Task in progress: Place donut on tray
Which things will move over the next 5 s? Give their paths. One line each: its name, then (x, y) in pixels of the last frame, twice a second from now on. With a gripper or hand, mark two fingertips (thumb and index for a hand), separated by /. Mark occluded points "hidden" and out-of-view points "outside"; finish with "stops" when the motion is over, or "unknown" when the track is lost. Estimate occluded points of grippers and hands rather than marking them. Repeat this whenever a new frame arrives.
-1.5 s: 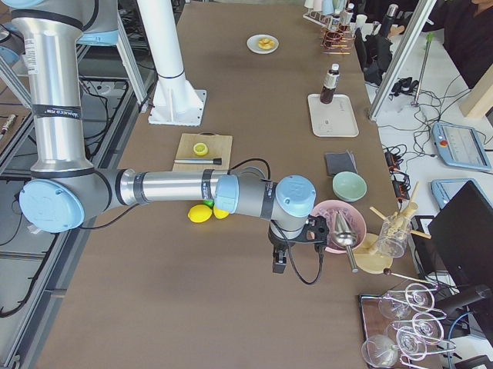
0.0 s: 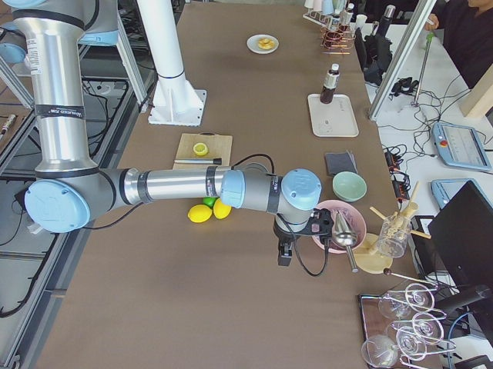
human hand: (431, 24)/(427, 22) (431, 30)/(427, 30) (431, 35)/(427, 39) (431, 41)/(427, 48) stops
robot's left gripper: outside outside outside outside outside (272, 8)/(271, 13) (268, 21)/(266, 25) (266, 29)/(263, 34) (265, 30)/(262, 35) (264, 35)/(263, 37) (264, 37)/(264, 38)
robot's right gripper: (283, 231)/(282, 259) (285, 228)/(284, 256) (284, 229)/(283, 257) (284, 229)/(283, 258) (284, 228)/(283, 257) (286, 228)/(286, 256) (281, 225)/(283, 251) (286, 219)/(288, 244) (288, 217)/(290, 243) (289, 215)/(291, 241) (289, 214)/(291, 239)

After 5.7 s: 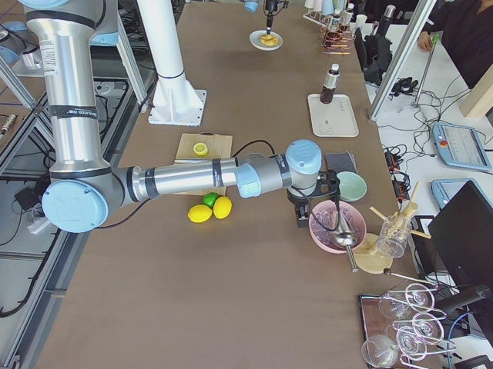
white plate: (266, 40) hidden hidden hidden (276, 78) (272, 83) stops
robot's left gripper: (267, 34)/(267, 34) (280, 32)/(280, 32) (285, 43)/(285, 43) (281, 59)/(281, 59) (271, 64)/(271, 64) (265, 67)/(265, 67) stops
robot's right gripper: (297, 197)/(301, 222) (306, 146)/(310, 168) (301, 105)/(303, 125) (289, 83)/(290, 102) (284, 86)/(285, 103) (280, 86)/(281, 104) (278, 85)/(279, 102) (277, 90)/(278, 100) (275, 90)/(276, 99) (275, 90)/(276, 98) (276, 94)/(276, 95)

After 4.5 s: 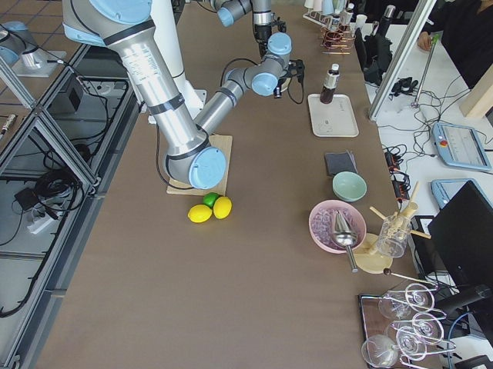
white plate: (271, 85) (271, 85) (271, 85) (273, 85) (277, 89) (281, 100) (299, 101) (323, 99) (335, 108) (337, 113) (334, 115)
yellow glazed donut: hidden hidden hidden hidden hidden (286, 102) (303, 100) (327, 97) (338, 107) (340, 112) (338, 114)
robot's left gripper: (264, 68)/(264, 68) (264, 68)/(264, 68) (264, 67)/(265, 69) (263, 64)/(267, 68) (267, 61)/(271, 65) (273, 53)/(278, 56) (278, 41)/(284, 43) (276, 38)/(281, 40) (277, 36)/(281, 39) (279, 29)/(280, 36) (283, 15)/(282, 23)
robot's right gripper: (275, 90)/(276, 98) (276, 94)/(276, 94) (276, 92)/(276, 93) (277, 92)/(277, 93) (278, 98)/(278, 99) (280, 111)/(280, 112) (299, 120)/(299, 120) (324, 110)/(324, 111) (337, 120)/(337, 121) (338, 125)/(338, 126) (333, 127)/(333, 128)

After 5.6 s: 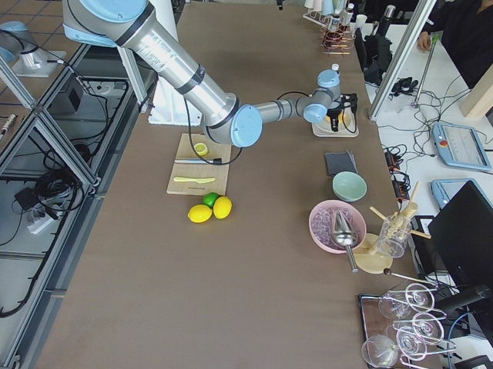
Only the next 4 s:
robot's left gripper: outside/(280, 9) outside outside outside stops
robot's right gripper: (336, 124)/(336, 131) (329, 134)/(329, 149) (294, 185)/(298, 201) (278, 225)/(277, 247) (277, 237)/(278, 262) (275, 242)/(277, 268) stops

